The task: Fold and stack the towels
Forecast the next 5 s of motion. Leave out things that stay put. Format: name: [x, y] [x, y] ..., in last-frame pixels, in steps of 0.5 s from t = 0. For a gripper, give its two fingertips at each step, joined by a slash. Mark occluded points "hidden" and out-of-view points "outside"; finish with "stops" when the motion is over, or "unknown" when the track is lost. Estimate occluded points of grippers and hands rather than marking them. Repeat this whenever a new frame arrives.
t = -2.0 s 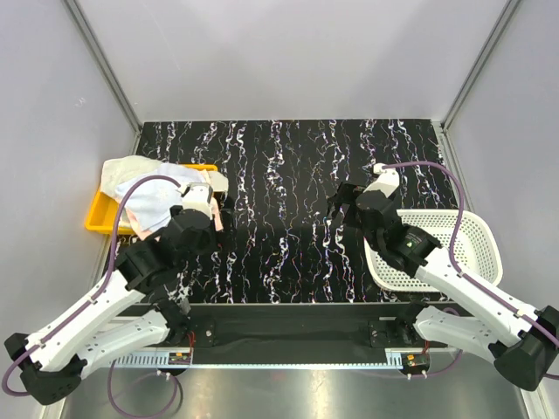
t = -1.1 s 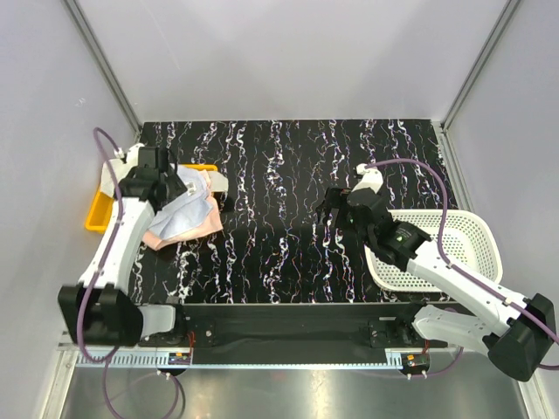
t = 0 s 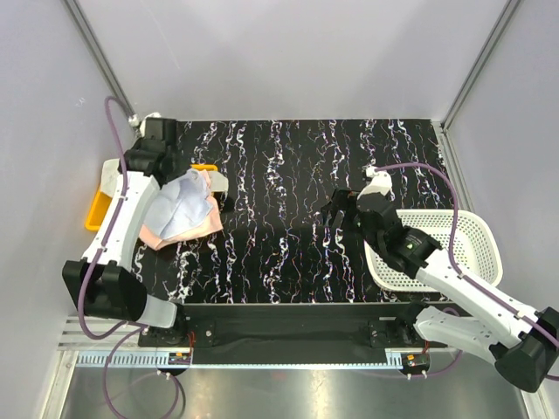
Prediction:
light blue towel: [174, 202] [233, 170] [269, 149] [275, 200] [279, 231] [279, 232] [273, 237] [272, 237] [273, 235] [279, 222] [280, 217]
robot's left gripper: [179, 171]/[179, 171] [249, 127]/[249, 127] [270, 94]/[270, 94] [270, 207]/[270, 207] [261, 274]/[261, 274] [265, 269]/[284, 271] [246, 274]/[256, 274] [238, 278]/[248, 277] [242, 263]/[261, 262] [253, 258]/[270, 258] [268, 257]/[286, 257]
robot's right gripper: [322, 208]/[351, 211] [322, 177]/[354, 182] [340, 145]/[373, 154] [337, 173]/[368, 179] [319, 199]/[346, 205] [316, 232]/[340, 236] [301, 272]/[321, 272] [290, 277]/[307, 276] [301, 269]/[301, 269] [321, 225]/[321, 225] [306, 198]/[306, 198]

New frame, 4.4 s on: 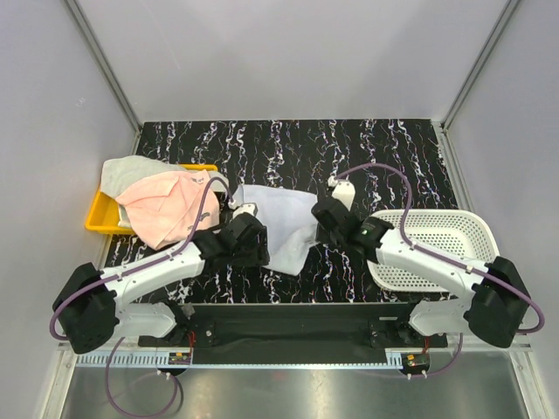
light blue towel: [279, 223] [279, 217] [280, 212] [281, 207] [285, 202] [290, 202] [290, 203] [290, 203] [291, 203] [297, 204] [304, 196]
robot's left gripper: [251, 258]/[269, 258] [267, 257]/[285, 257] [257, 253]/[277, 251] [259, 211]/[262, 210] [265, 188]/[269, 187] [272, 207]/[288, 205] [276, 224]/[288, 218] [282, 222]/[292, 217] [287, 220]/[291, 217] [283, 212]/[283, 212] [275, 198]/[275, 198]
robot's right gripper: [319, 230]/[319, 230] [307, 201]/[307, 201] [305, 191]/[305, 191] [311, 189]/[311, 189] [331, 183]/[331, 183] [335, 190]/[335, 190] [336, 206]/[336, 206] [336, 204]/[336, 204] [336, 202]/[336, 202] [339, 196]/[339, 196] [345, 182]/[345, 182]

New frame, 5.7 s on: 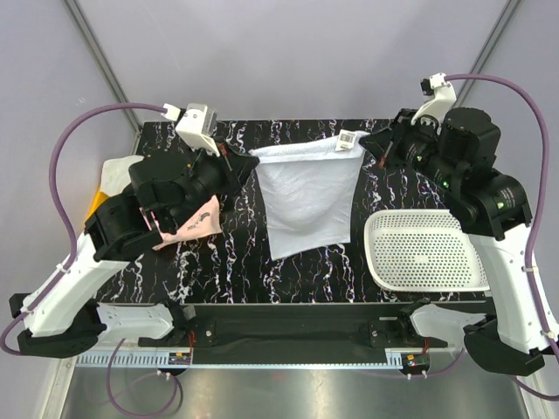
light blue towel: [308, 195] [288, 193] [280, 196] [280, 199] [279, 203] [279, 206] [279, 208] [277, 210] [276, 212] stops
robot's left gripper: [256, 158]/[256, 158] [254, 123]/[254, 123] [257, 135]/[257, 135] [254, 175]/[254, 175] [247, 198]/[247, 198] [246, 200]/[246, 200] [240, 214]/[240, 214] [238, 216]/[238, 216] [235, 217]/[235, 217] [238, 236]/[238, 236] [238, 237]/[238, 237]
robot's right gripper: [362, 138]/[362, 138] [330, 133]/[330, 133] [322, 143]/[322, 143] [320, 181]/[320, 181] [314, 205]/[314, 205] [314, 215]/[314, 215] [310, 221]/[310, 221] [310, 222]/[310, 222] [308, 221]/[308, 221] [308, 240]/[308, 240] [308, 241]/[309, 241]

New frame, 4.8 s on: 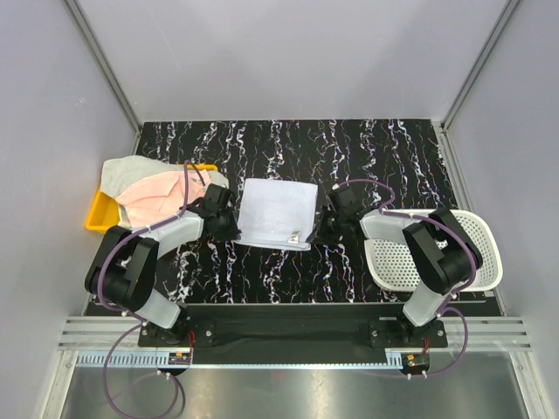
light blue towel: [277, 215] [274, 217] [274, 217] [278, 223] [281, 237] [281, 240] [281, 240] [281, 238] [284, 235] [284, 233] [286, 228]
robot's left gripper: [238, 237]/[238, 237] [232, 239]/[241, 237] [240, 225]/[252, 223] [242, 238]/[251, 237] [248, 260]/[258, 259] [248, 207]/[261, 206] [244, 207]/[258, 208] [239, 203]/[252, 204] [245, 203]/[257, 202] [247, 199]/[259, 198] [247, 197]/[259, 195]
robot's right gripper: [308, 241]/[308, 241] [307, 242]/[314, 245] [302, 231]/[304, 232] [297, 251]/[299, 252] [317, 264]/[320, 265] [321, 214]/[326, 215] [318, 211]/[325, 212] [318, 207]/[327, 208] [318, 202]/[328, 203] [320, 202]/[325, 203] [320, 196]/[321, 196]

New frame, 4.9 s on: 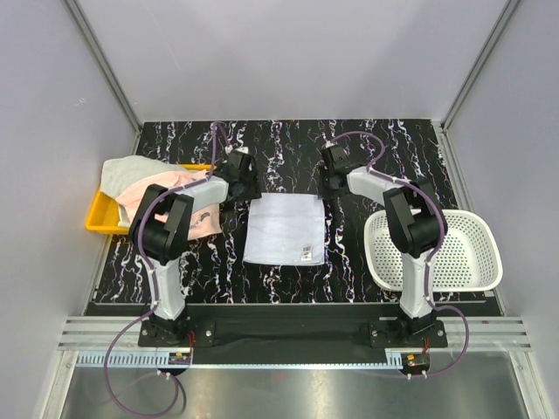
light blue towel: [286, 229] [286, 227] [287, 226] [287, 225] [287, 223] [289, 230] [289, 234] [290, 238] [289, 239] [288, 239] [284, 242]
robot's left gripper: [247, 197]/[259, 196] [249, 195]/[257, 193] [254, 193]/[254, 193] [252, 184]/[252, 184] [251, 197]/[251, 197] [252, 208]/[252, 208] [251, 219]/[251, 219] [252, 232]/[252, 232] [244, 234]/[249, 234] [262, 230]/[264, 230] [252, 244]/[253, 244]
robot's right gripper: [320, 197]/[322, 197] [319, 194]/[320, 194] [320, 194]/[321, 194] [322, 184]/[323, 184] [325, 197]/[326, 197] [326, 216]/[327, 216] [326, 228]/[327, 228] [326, 242]/[327, 242] [326, 243]/[333, 244] [319, 252]/[323, 252] [316, 258]/[321, 258]

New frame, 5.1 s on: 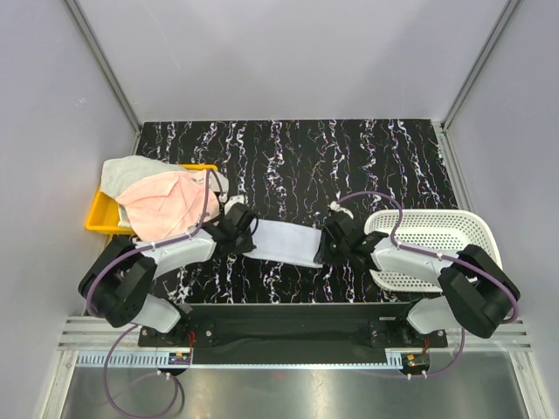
light blue towel: [283, 243] [281, 245] [281, 245] [280, 244] [279, 247] [279, 247] [279, 246] [279, 247] [306, 249] [366, 236] [383, 237]
robot's left gripper: [249, 246]/[250, 246] [240, 243]/[242, 243] [246, 236]/[249, 235] [258, 238]/[262, 238] [278, 251]/[286, 251] [299, 247]/[313, 249] [302, 248]/[318, 252] [307, 251]/[307, 251] [326, 250]/[326, 250] [399, 224]/[399, 224] [421, 231]/[421, 231]
robot's right gripper: [315, 259]/[319, 260] [315, 250]/[328, 252] [307, 248]/[324, 250] [312, 247]/[312, 247] [302, 251]/[316, 254] [332, 237]/[355, 244] [359, 224]/[383, 233] [371, 218]/[395, 226] [376, 215]/[400, 223] [384, 213]/[407, 219] [397, 212]/[419, 218]

